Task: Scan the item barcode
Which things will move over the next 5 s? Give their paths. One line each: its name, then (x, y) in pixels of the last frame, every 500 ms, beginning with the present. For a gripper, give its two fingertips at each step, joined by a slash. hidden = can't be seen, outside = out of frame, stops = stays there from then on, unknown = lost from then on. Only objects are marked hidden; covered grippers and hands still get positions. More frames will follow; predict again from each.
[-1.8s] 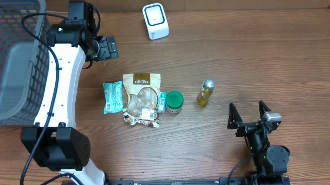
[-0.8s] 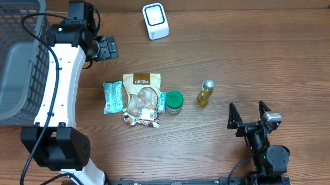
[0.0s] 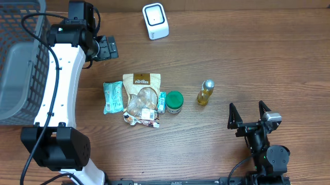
robot's right gripper: (233, 104)/(258, 102) (233, 104)/(258, 102) (238, 102)/(264, 99) (248, 76)/(278, 75) (222, 66)/(246, 72) (211, 70)/(229, 76) (201, 80)/(225, 85) (197, 87)/(219, 91) (196, 88)/(221, 92) (198, 89)/(219, 92) (200, 87)/(217, 90)

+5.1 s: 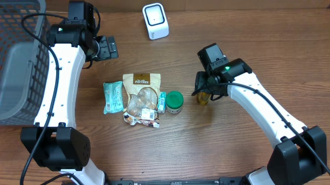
yellow oil bottle: (205, 93) (205, 93) (205, 93) (205, 93) (205, 93) (205, 93) (205, 93) (206, 90) (205, 76) (201, 77) (193, 95)
robot's right gripper: (200, 86)/(217, 89) (202, 86)/(214, 87) (203, 86)/(213, 87) (198, 87)/(217, 87) (198, 89)/(217, 89) (196, 86)/(220, 86) (202, 88)/(217, 88) (205, 88)/(213, 88) (202, 71)/(210, 73) (211, 65)/(217, 68) (197, 87)/(201, 89)

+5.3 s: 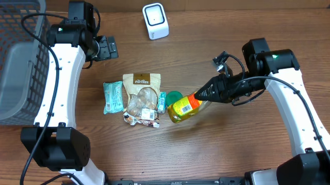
yellow oil bottle: (188, 106) (189, 114) (188, 113) (188, 117) (188, 123) (188, 129) (188, 130) (187, 126) (187, 119) (186, 110) (186, 92)
robot's right gripper: (198, 97)/(201, 98) (198, 105)/(201, 105) (198, 104)/(199, 104) (198, 104)/(199, 104) (197, 106)/(199, 106) (199, 122)/(201, 119) (199, 121)/(200, 118) (198, 118)/(200, 115) (198, 112)/(199, 108) (196, 103)/(198, 100) (191, 84)/(194, 83)

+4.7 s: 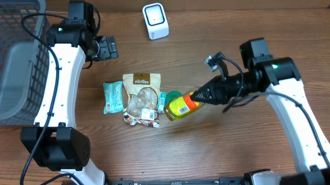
yellow oil bottle: (185, 105) (186, 84) (162, 45) (156, 25) (155, 18) (154, 10) (153, 8) (154, 10) (154, 11) stops
robot's right gripper: (193, 97)/(196, 95) (193, 76)/(198, 76) (170, 38)/(177, 35) (158, 26)/(164, 21) (158, 16)/(164, 11) (161, 12)/(166, 8) (157, 13)/(161, 7) (156, 15)/(159, 8) (156, 19)/(158, 12) (157, 22)/(159, 16) (157, 24)/(159, 17)

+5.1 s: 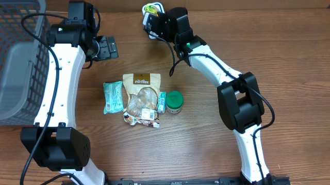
yellow oil bottle: (153, 13) (152, 11) (152, 8) (153, 6) (175, 17) (222, 51) (237, 64) (245, 72) (253, 79) stops
robot's right gripper: (157, 22)/(159, 16) (155, 19)/(158, 13) (156, 17)/(159, 11) (157, 14)/(161, 9) outside (223, 48)/(230, 47) (256, 61)/(263, 62) (256, 67)/(263, 70) (245, 74)/(267, 80) (249, 60)/(275, 68) (249, 60)/(275, 69)

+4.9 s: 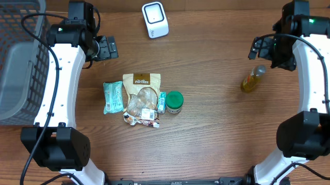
green-lidded jar: (174, 102) (174, 102) (174, 102) (174, 102) (174, 102) (174, 102) (174, 102) (174, 102) (175, 103) (178, 103) (181, 103)
robot's right gripper: (250, 57)/(276, 66) (246, 63)/(271, 71) (220, 50)/(242, 59) (170, 73)/(195, 73) (151, 85)/(177, 84) (154, 84)/(177, 85) (164, 86)/(184, 91) (168, 94)/(188, 99) (169, 98)/(190, 103) (174, 97)/(196, 101) (179, 93)/(200, 98)

